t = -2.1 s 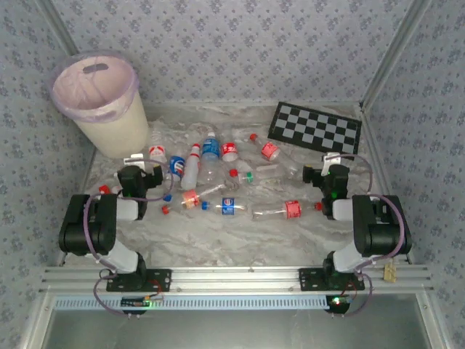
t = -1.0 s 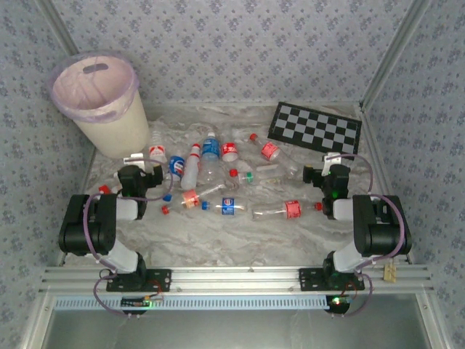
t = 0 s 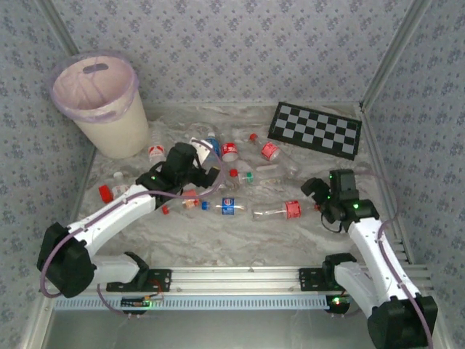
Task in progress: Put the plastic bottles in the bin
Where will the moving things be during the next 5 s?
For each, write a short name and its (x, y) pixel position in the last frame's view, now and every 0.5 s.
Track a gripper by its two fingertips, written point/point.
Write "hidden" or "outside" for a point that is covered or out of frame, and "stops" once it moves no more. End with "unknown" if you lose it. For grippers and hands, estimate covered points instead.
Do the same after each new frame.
clear cola bottle with red label: (286, 210) (284, 208) (279, 204) (271, 195) (263, 186) (258, 178) (255, 170) (244, 149) (158, 70) (78, 55) (83, 65)
robot's left gripper: (190, 154)/(213, 168) (201, 164)/(222, 182) (209, 165)/(231, 181) (237, 171)/(255, 185) (247, 178)/(263, 190) (250, 178)/(260, 186) (251, 176)/(259, 181) (234, 154)/(242, 157) (154, 84)/(165, 83) (77, 73)/(87, 69) (80, 73)/(88, 71)
robot's right gripper: (307, 189)/(322, 207) (295, 196)/(308, 216) (297, 193)/(303, 201) (274, 169)/(284, 171) (263, 163)/(272, 163) (263, 160)/(272, 160) (263, 155)/(279, 156) (289, 147)/(309, 152) (288, 161)/(307, 166) (290, 169)/(309, 174) (290, 180)/(308, 185)

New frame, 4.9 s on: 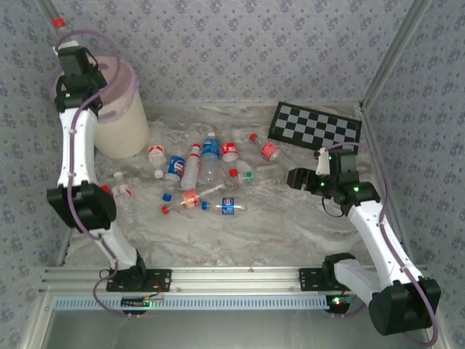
clear cola bottle with red label: (81, 60) (92, 81) (99, 97) (104, 107) (110, 116) stops
clear cola bottle with red label: (276, 156) (276, 156) (276, 156) (276, 156) (276, 156) (276, 156) (277, 155) (277, 153) (278, 152) (281, 140) (280, 131)
clear bottle with green band: (262, 174) (262, 174) (262, 174) (262, 174) (262, 174) (262, 174) (266, 174) (270, 173) (274, 173) (288, 205) (293, 211)
robot's left gripper: (78, 76)/(86, 73) (97, 89)/(103, 87) (99, 106)/(118, 101) (90, 100)/(117, 94) (68, 71)/(101, 67) (167, 125)/(194, 130) (183, 158)/(206, 157) (186, 154)/(209, 153) (187, 152)/(210, 151) (193, 151)/(214, 148) (228, 142)/(244, 137)
robot's right gripper: (290, 178)/(308, 182) (289, 182)/(308, 187) (289, 183)/(307, 189) (291, 180)/(310, 192) (296, 174)/(309, 195) (293, 161)/(305, 182) (288, 159)/(310, 159) (283, 168)/(302, 162) (286, 167)/(304, 163) (292, 161)/(305, 158) (283, 159)/(296, 161)

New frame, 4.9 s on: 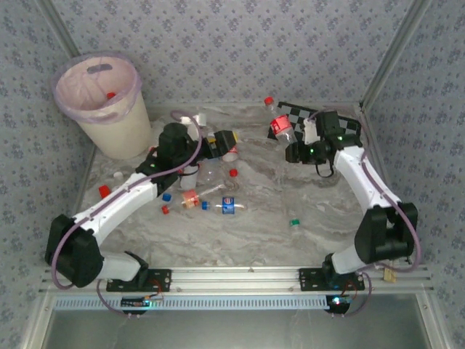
clear cola bottle with red label: (283, 130) (268, 133) (259, 134) (232, 122) (172, 92) (111, 61) (93, 60) (101, 77) (110, 95) (112, 98) (114, 102)
robot's left gripper: (219, 142)/(236, 136) (249, 149)/(266, 146) (254, 142)/(270, 138) (254, 140)/(266, 137) (220, 107)/(231, 106) (96, 61)/(112, 58) (82, 66)/(95, 62) (97, 84)/(107, 81) (109, 110)/(122, 106) (98, 99)/(122, 92) (76, 76)/(105, 69)
robot's right gripper: (288, 156)/(301, 157) (266, 165)/(276, 168) (261, 162)/(271, 165) (257, 165)/(267, 167) (259, 168)/(281, 170) (280, 194)/(306, 196) (284, 198)/(310, 200) (284, 200)/(311, 202) (285, 201)/(311, 203) (287, 202)/(314, 205) (286, 223)/(311, 226)

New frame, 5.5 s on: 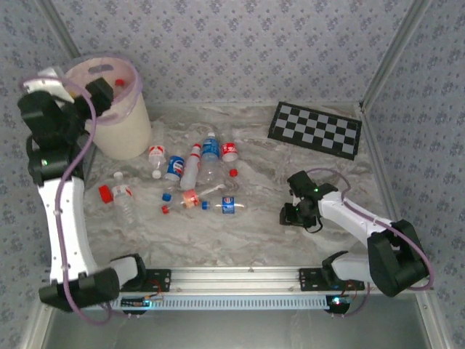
clear bottle with green band: (291, 211) (273, 193) (254, 174) (239, 160) (236, 158) (209, 109) (160, 91) (110, 72) (108, 89) (111, 100) (116, 102)
robot's left gripper: (75, 94)/(102, 81) (167, 132)/(193, 129) (224, 155)/(243, 153) (233, 158)/(242, 155) (230, 153)/(239, 151) (201, 105)/(212, 104) (131, 64)/(142, 61) (101, 71)/(112, 65) (108, 103)/(119, 99) (112, 114)/(129, 107) (113, 105)/(136, 98)
robot's right gripper: (284, 222)/(295, 224) (267, 178)/(274, 179) (241, 175)/(247, 174) (237, 174)/(242, 173) (241, 178)/(257, 173) (266, 182)/(287, 184) (272, 186)/(294, 189) (274, 195)/(296, 198) stops

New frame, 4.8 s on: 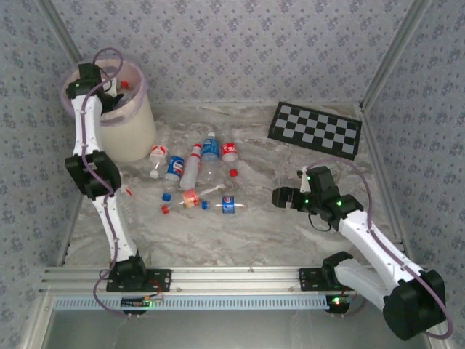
small Pepsi bottle with blue cap: (225, 207) (225, 207) (225, 207) (225, 207) (225, 207) (225, 207) (225, 209) (225, 210) (202, 176) (164, 118) (132, 85)
robot's left gripper: (117, 116)/(138, 108) (104, 96)/(129, 89) (89, 79)/(124, 80) (192, 151)/(213, 169) (217, 198)/(229, 219) (227, 199)/(235, 218) (229, 200)/(238, 219) (222, 207)/(230, 223) (225, 204)/(230, 214) (205, 130)/(214, 138) (99, 61)/(111, 57)
robot's right gripper: (275, 197)/(297, 200) (269, 198)/(291, 195) (270, 190)/(292, 184) (304, 174)/(327, 181) (304, 174)/(326, 183) (304, 176)/(325, 185) (304, 177)/(324, 186) (304, 178)/(324, 188) (303, 181)/(323, 190) stops

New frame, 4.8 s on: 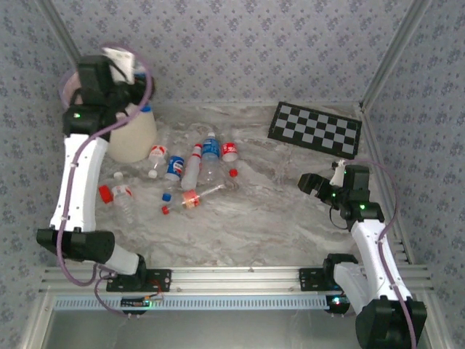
clear cola bottle with red label: hidden (121, 108) (121, 108) (127, 107) (134, 106) stops
small Pepsi bottle with blue cap: (142, 84) (117, 87) hidden hidden hidden hidden hidden hidden hidden hidden hidden
clear cola bottle with red label: (229, 149) (229, 149) (229, 149) (229, 149) (229, 149) (232, 148) (230, 148) (230, 148) (230, 148) (236, 147) (248, 143)
cream bin with pink liner: (111, 110) (111, 110) (111, 110) (119, 107) (125, 107) stops
robot's left gripper: (138, 80)/(151, 81) (93, 68)/(103, 63) (108, 98)/(118, 95) (115, 119)/(135, 113) (120, 118)/(143, 111) (111, 98)/(136, 92) (117, 94)/(146, 92) (163, 166)/(189, 165) (173, 180)/(194, 173) (175, 179)/(196, 172) (195, 168)/(213, 158)
robot's right gripper: (302, 180)/(321, 190) (301, 182)/(321, 191) (301, 183)/(320, 192) (299, 184)/(319, 193) (296, 187)/(317, 195) (287, 190)/(309, 194) (264, 179)/(283, 180) (239, 160)/(256, 164) (223, 158)/(241, 163) (228, 159)/(239, 163) (247, 158)/(257, 160)

